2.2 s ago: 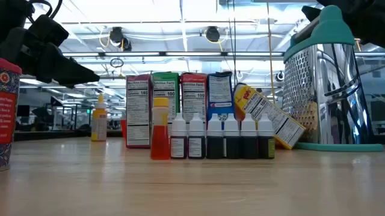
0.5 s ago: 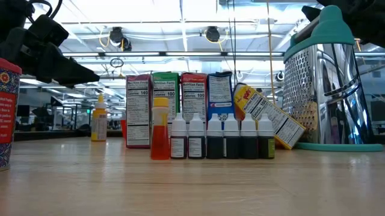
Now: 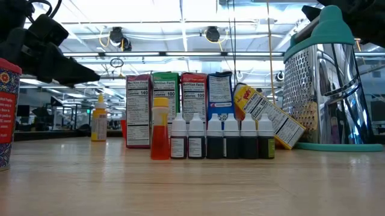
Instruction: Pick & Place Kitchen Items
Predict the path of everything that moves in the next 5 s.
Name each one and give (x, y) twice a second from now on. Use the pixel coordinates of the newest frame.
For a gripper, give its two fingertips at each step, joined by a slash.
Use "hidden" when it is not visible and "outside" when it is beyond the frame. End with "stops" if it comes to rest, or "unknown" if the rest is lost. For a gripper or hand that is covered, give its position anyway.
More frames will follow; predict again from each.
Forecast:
robot's left gripper: (99, 76)/(93, 72) (101, 72)/(95, 68) (106, 44)/(102, 36) (110, 29)/(107, 21) (146, 15)/(146, 8) (141, 30)/(140, 25) (111, 58)/(118, 57) (92, 81)/(106, 83) (89, 101)/(104, 103) (95, 111)/(111, 112) (98, 115)/(108, 115)
robot's right gripper: (315, 2)/(304, 14) outside/(308, 5) (310, 2)/(305, 16) (308, 7)/(303, 19) outside/(307, 12) (311, 1)/(306, 14) (310, 2)/(305, 15) stops

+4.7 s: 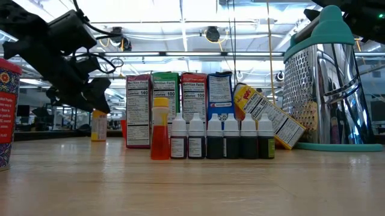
yellow squeeze bottle: (99, 120) (105, 115) (111, 110) (125, 91) hidden hidden hidden hidden hidden hidden hidden
robot's left gripper: (95, 111)/(110, 112) (100, 114)/(106, 115) (115, 103)/(120, 102) (130, 79)/(135, 78) (139, 89)/(144, 89) (145, 106)/(149, 106) (143, 109)/(148, 109) (140, 109)/(152, 109) (139, 96)/(148, 95) (131, 68)/(135, 59) (106, 47)/(100, 26)

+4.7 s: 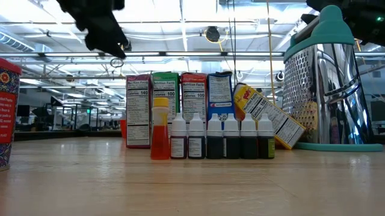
red patterned spice tin: (7, 114) (7, 114) (7, 114) (7, 114) (7, 114) (8, 114) (7, 104) (34, 57) (96, 15) (147, 30) (179, 33)
robot's left gripper: (126, 57)/(126, 43) (89, 45)/(78, 15) (63, 44)/(38, 16) outside outside outside outside (4, 34)/outside (118, 9)/outside (156, 33)/(156, 28) (181, 18)/(183, 12)
robot's right gripper: (307, 9)/(303, 21) (307, 8)/(303, 21) (305, 13)/(301, 25) (305, 12)/(301, 24) (305, 12)/(301, 24) (305, 13)/(301, 25) (305, 13)/(301, 25) (305, 13)/(301, 25) outside/(295, 7) outside/(262, 5) (231, 5)/(232, 15)

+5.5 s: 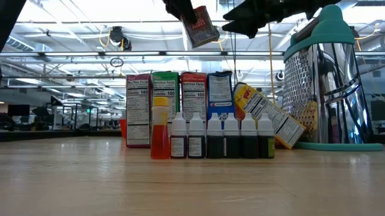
red patterned spice tin: (200, 27) (205, 28) (207, 28) (211, 26) (225, 33) (232, 49) (232, 65) (233, 81) (232, 91) hidden hidden
robot's left gripper: (194, 27)/(196, 23) (199, 29)/(201, 24) (201, 29)/(203, 25) (191, 34)/(197, 30) (179, 36)/(182, 29) (168, 17)/(169, 4) (147, 35)/(148, 22) (143, 53)/(143, 41) (143, 50)/(143, 37) (145, 47)/(146, 34) (146, 45)/(147, 31)
robot's right gripper: (223, 17)/(223, 27) (215, 24)/(215, 32) (210, 24)/(210, 29) (213, 24)/(213, 29) (230, 27)/(232, 31) (240, 40)/(242, 44) (247, 56)/(250, 59) (242, 74)/(246, 77) (236, 93)/(240, 95) (239, 99)/(243, 100) (238, 105)/(243, 107)

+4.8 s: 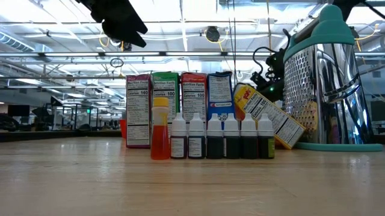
robot's right gripper: (239, 105)/(244, 106) (240, 106)/(245, 107) (238, 106)/(246, 107) (234, 92)/(240, 94) (233, 81)/(237, 84) (231, 82)/(233, 86) (235, 85)/(235, 88) (234, 86)/(234, 89) (233, 93)/(233, 96) (234, 96)/(234, 98) (234, 96)/(234, 97)

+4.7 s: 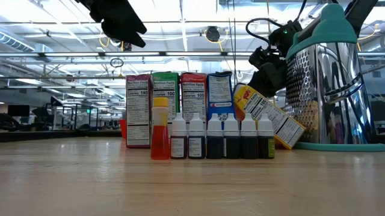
dark squeeze bottle with white label: hidden hidden hidden hidden hidden (216, 41) (206, 34) (202, 38) (194, 45) (174, 57) hidden
robot's left gripper: (146, 45)/(146, 32) (146, 45)/(146, 32) (146, 46)/(146, 32) (147, 45)/(149, 29) (157, 39)/(162, 25) (180, 43)/(189, 32) (205, 44)/(214, 31) (212, 41)/(215, 34) (210, 46)/(212, 43) (178, 61)/(181, 60) (160, 76)/(163, 75)
robot's right gripper: (234, 96)/(234, 98) (234, 97)/(234, 97) (233, 94)/(233, 94) (234, 76)/(234, 76) (231, 46)/(231, 47) (220, 12)/(220, 13) (210, 11)/(210, 12) (208, 15)/(208, 16) (209, 21)/(209, 23) (212, 32)/(212, 36) (213, 36)/(213, 40)

